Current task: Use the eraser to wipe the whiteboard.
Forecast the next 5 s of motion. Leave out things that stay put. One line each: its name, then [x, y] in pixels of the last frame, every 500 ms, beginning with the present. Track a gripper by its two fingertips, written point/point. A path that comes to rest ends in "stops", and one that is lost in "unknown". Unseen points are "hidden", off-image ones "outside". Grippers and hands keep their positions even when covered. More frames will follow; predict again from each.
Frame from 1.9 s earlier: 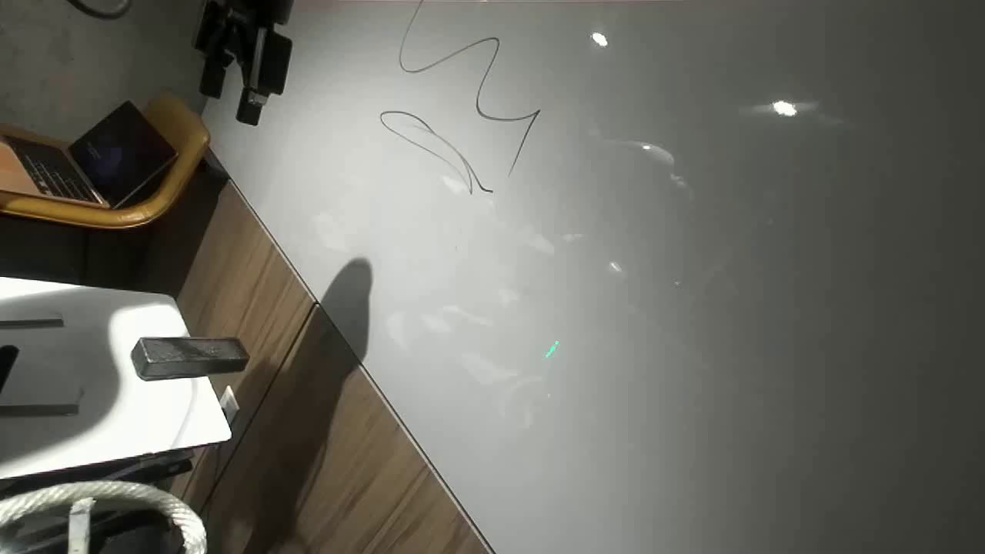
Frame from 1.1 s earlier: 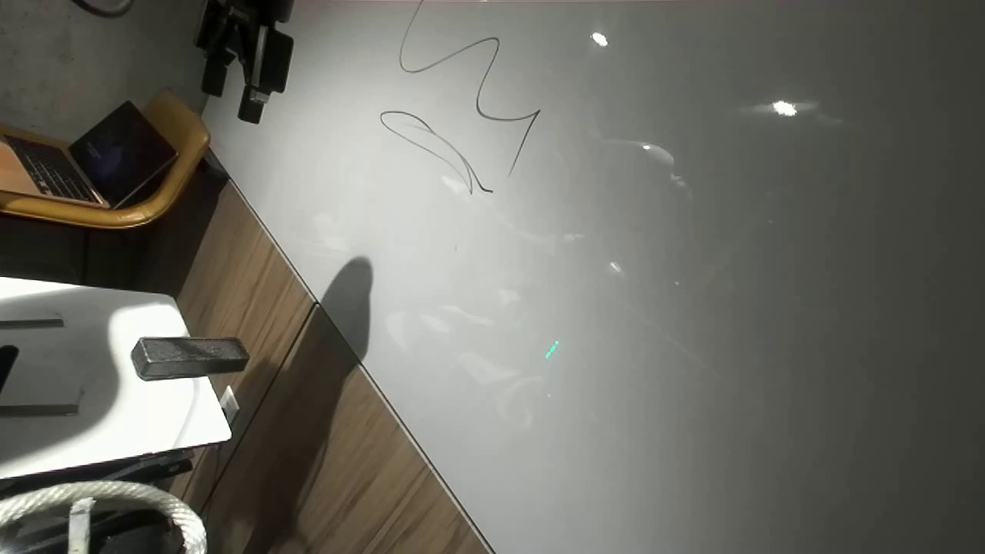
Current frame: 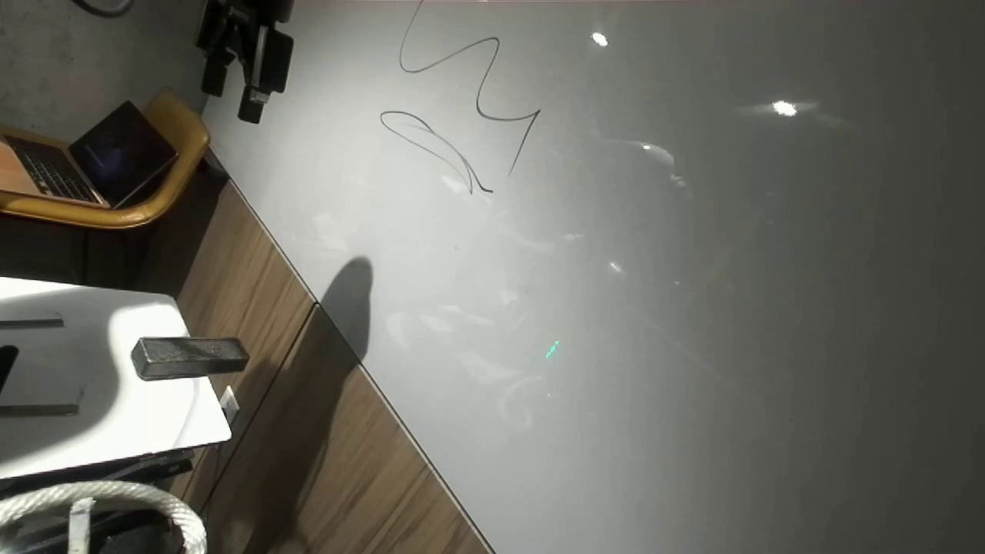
gripper: [248, 121]/[213, 98] [247, 123]/[212, 99] [244, 165]/[210, 141] [240, 201]/[211, 174] [238, 253]/[217, 221] [209, 297]/[192, 261] [179, 336]/[164, 297] [172, 362]/[155, 322] [168, 372]/[149, 333] [183, 366]/[164, 328] [194, 361]/[174, 324]

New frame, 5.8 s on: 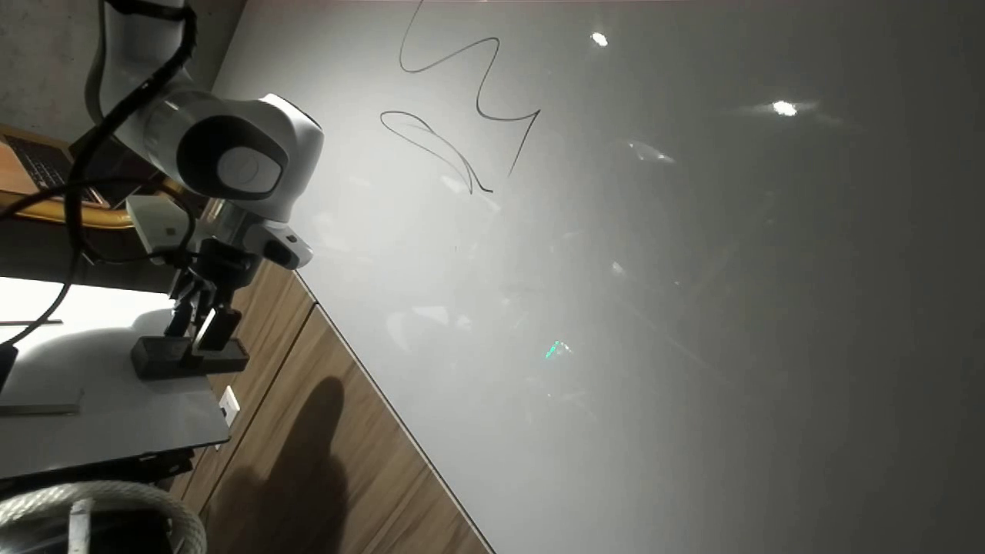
black whiteboard eraser: [189, 357] [191, 354] [205, 290] hidden hidden hidden hidden [409, 14] [411, 34] [405, 48] [399, 61]
gripper: [189, 369]/[174, 339] [185, 366]/[174, 345] [205, 312]/[192, 294] [223, 190]/[204, 176] [294, 68]/[271, 60] outside outside [420, 9]/[400, 8] [421, 28]/[400, 27] [409, 62]/[389, 60] [404, 68]/[384, 67]

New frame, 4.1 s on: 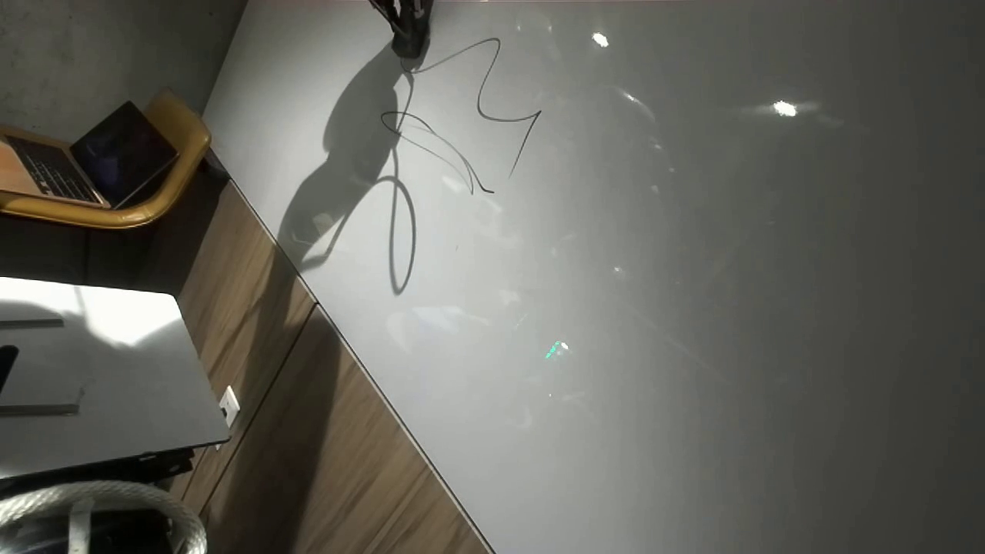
black whiteboard eraser: [411, 37] [404, 50] [398, 63] [401, 49] [407, 30] [412, 39] [418, 80] [452, 106] [510, 92] [512, 71] [440, 68]
gripper: [420, 33]/[399, 32] [408, 63]/[388, 62] [404, 67]/[385, 66] [426, 18]/[406, 19] outside/[415, 1] [410, 40]/[390, 42] [412, 87]/[392, 88] [455, 112]/[434, 114] [539, 88]/[513, 94] [526, 67]/[501, 73] [445, 69]/[425, 71]

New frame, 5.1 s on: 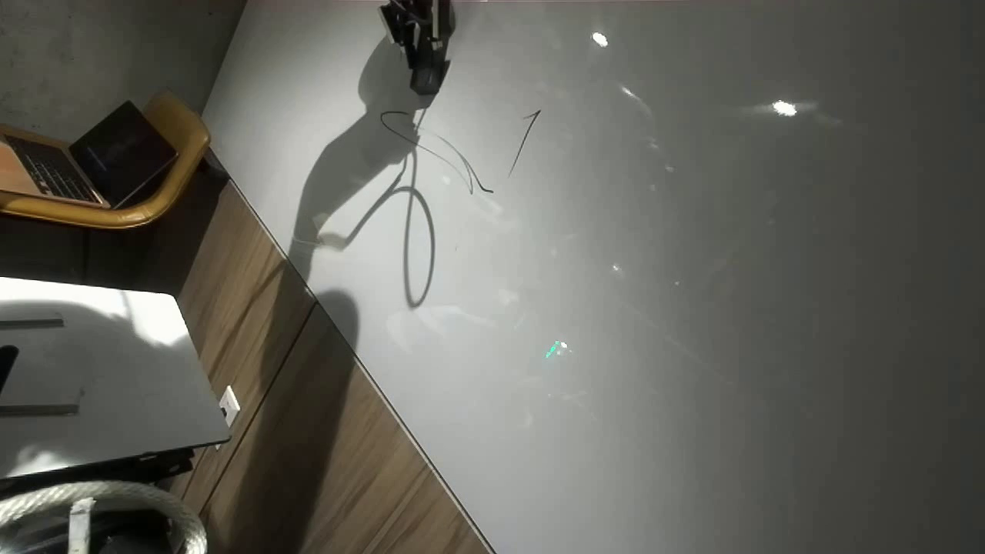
black whiteboard eraser: [429, 68] [380, 65] [377, 68] [423, 67] [520, 71] [541, 93] [535, 115] [553, 100] [556, 101] [536, 117] [516, 139]
gripper: [437, 68]/[417, 70] [386, 67]/[367, 67] [378, 71]/[359, 71] [428, 66]/[408, 69] [527, 62]/[502, 70] [602, 104]/[571, 110] [539, 119]/[513, 117] [562, 102]/[534, 103] [564, 104]/[537, 105] [543, 118]/[517, 117] [527, 157]/[503, 153]

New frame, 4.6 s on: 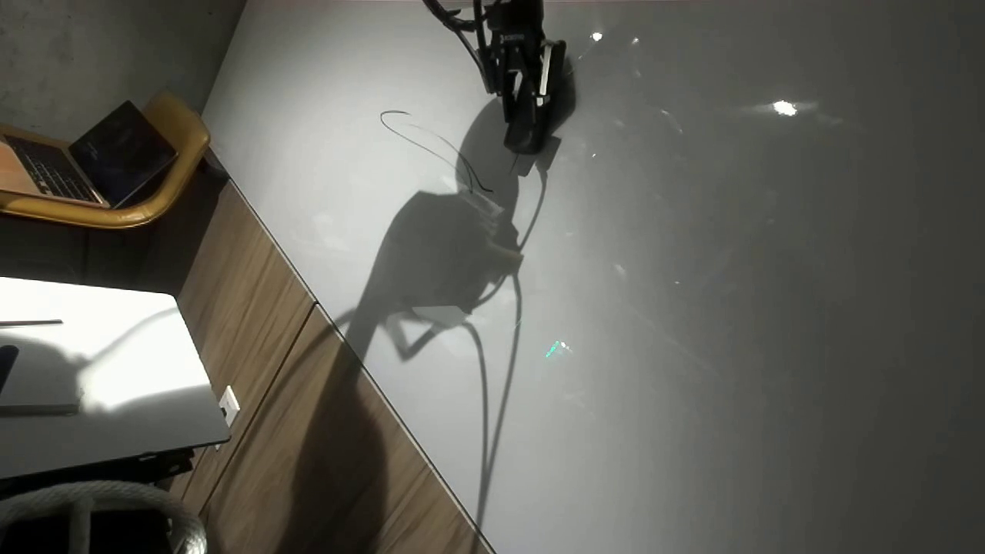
black whiteboard eraser: [531, 120] [513, 143] [495, 166] [476, 181] [455, 162] [429, 150] [403, 142] [372, 124] [359, 121] [381, 127] [404, 133]
gripper: [539, 124]/[513, 123] [525, 167]/[501, 163] [502, 205]/[479, 198] [484, 189]/[462, 182] [470, 169]/[448, 163] [432, 157]/[412, 151] [409, 150]/[389, 145] [374, 128]/[355, 124] [359, 128]/[340, 123] [358, 137]/[338, 133] [395, 134]/[375, 132]

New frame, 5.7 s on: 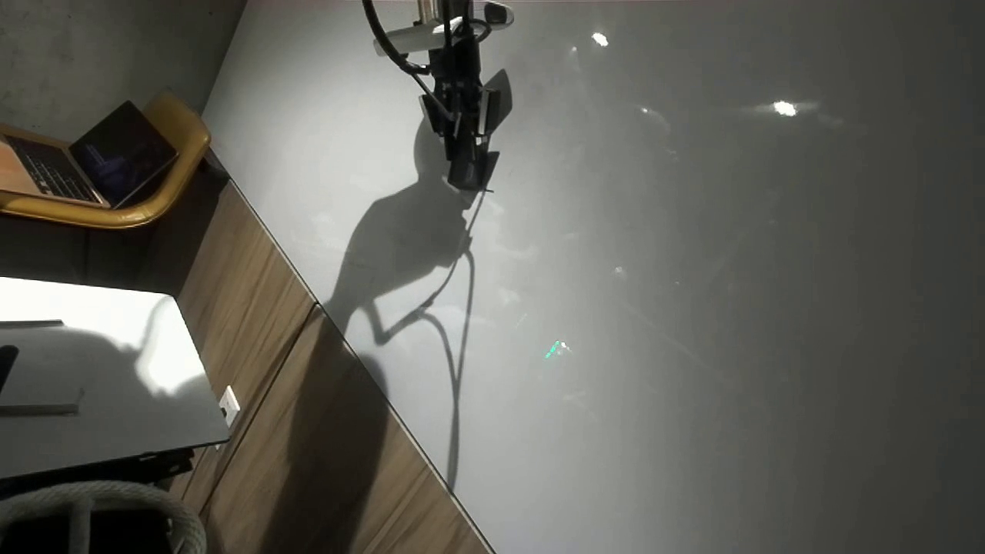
black whiteboard eraser: [469, 158] [521, 189] [509, 187] [496, 173] [483, 154] [489, 129] [426, 145] [345, 173] [265, 201] [227, 234] [195, 268]
gripper: [478, 162]/[454, 161] [532, 194]/[505, 193] [524, 197]/[499, 195] [490, 179]/[466, 176] [486, 166]/[463, 164] [502, 126]/[477, 127] [484, 141]/[459, 141] [381, 164]/[356, 160] [265, 208]/[241, 198] [169, 245]/[150, 225] [173, 280]/[157, 257]

